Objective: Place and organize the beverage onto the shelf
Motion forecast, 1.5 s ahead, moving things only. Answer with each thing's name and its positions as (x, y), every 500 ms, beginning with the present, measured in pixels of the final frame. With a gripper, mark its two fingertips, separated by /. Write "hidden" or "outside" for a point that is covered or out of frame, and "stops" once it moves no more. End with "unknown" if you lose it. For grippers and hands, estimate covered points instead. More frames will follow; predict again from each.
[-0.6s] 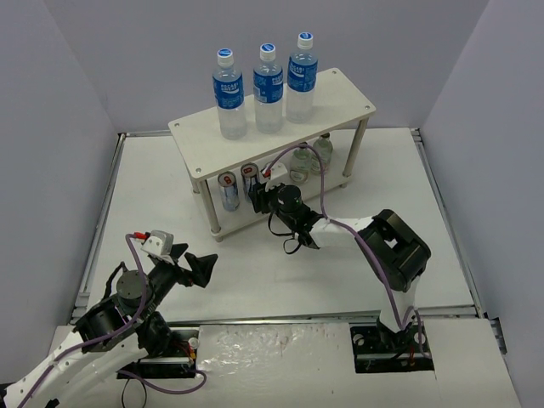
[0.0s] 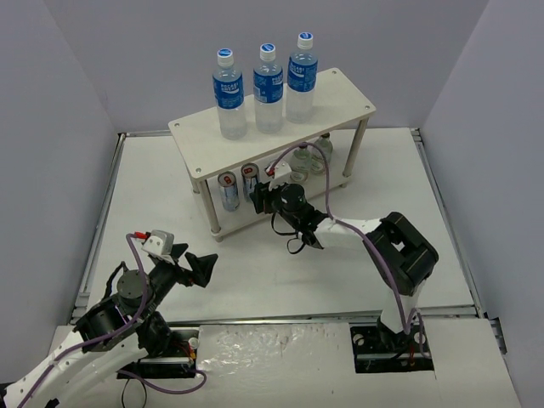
robot's left gripper: (191, 244)/(217, 254) (196, 244)/(222, 254) (210, 246)/(232, 259) (205, 245)/(227, 259)
robot's right gripper: (251, 194)/(261, 188) (270, 212)/(297, 203) (323, 222)/(351, 224) (329, 227)/(358, 230)

